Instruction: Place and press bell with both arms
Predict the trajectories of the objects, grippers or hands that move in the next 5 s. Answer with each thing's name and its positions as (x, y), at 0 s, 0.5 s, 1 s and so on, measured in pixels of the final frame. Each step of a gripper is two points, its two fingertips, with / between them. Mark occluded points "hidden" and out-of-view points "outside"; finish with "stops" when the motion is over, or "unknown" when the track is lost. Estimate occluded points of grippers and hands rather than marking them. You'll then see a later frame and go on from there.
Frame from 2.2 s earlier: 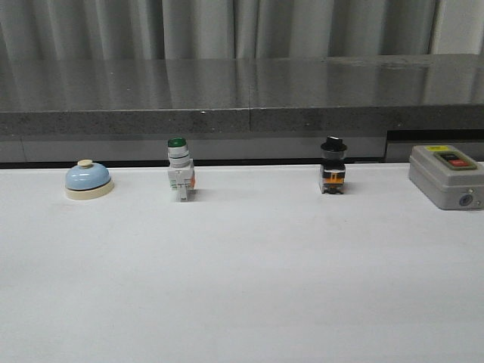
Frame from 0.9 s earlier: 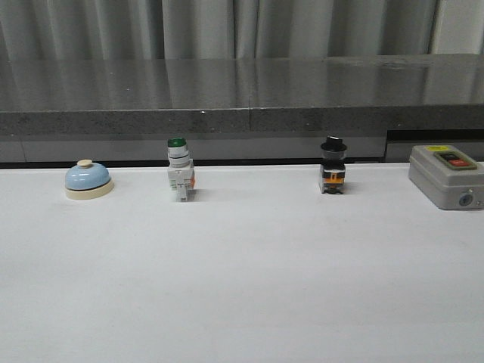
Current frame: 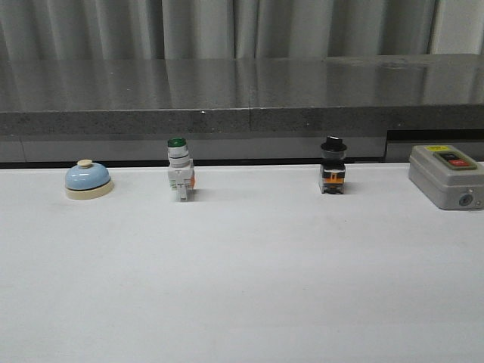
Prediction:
blue bell with cream base: (88, 180) (88, 180) (88, 180) (88, 180) (88, 180) (88, 180) (86, 166) (89, 134) (134, 64) (223, 89) (240, 161)
robot's left gripper: outside outside outside/(9, 49) (45, 101)/(93, 99) (57, 158)/(103, 157) (66, 187)/(111, 185) (79, 181)/(110, 180) (73, 141)/(104, 139) (120, 66)/(154, 63) (218, 81)/(255, 82) (242, 166)/(277, 174)

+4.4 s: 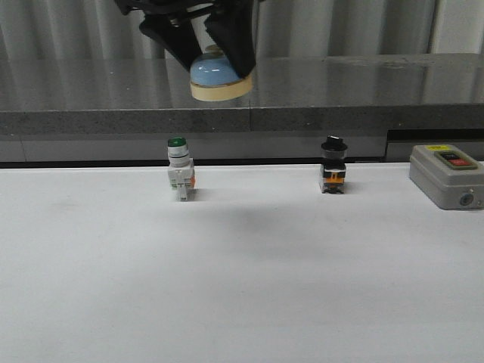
blue bell with cream base: (220, 74) (236, 147) (250, 209) (255, 228) stops
robot's left gripper: (205, 75)/(240, 75) (242, 150)/(278, 158) (245, 214)/(279, 225) (242, 227)/(284, 241) (248, 181)/(294, 191) (260, 118)/(261, 118) (127, 99)/(127, 99) outside outside stops

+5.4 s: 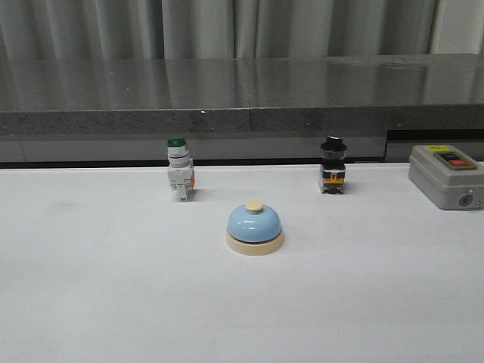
robot's right gripper: outside outside outside outside outside outside (364, 89)/(364, 89) (271, 140)/(271, 140) (252, 194)/(252, 194) (255, 203)/(255, 203) (305, 142)/(305, 142)

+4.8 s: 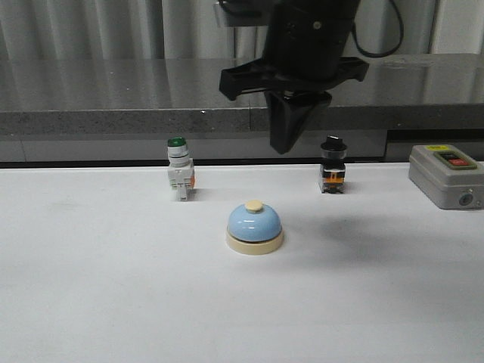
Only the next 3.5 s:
robot's right gripper: (275, 155)/(275, 155) (383, 136)/(383, 136) outside outside outside stops

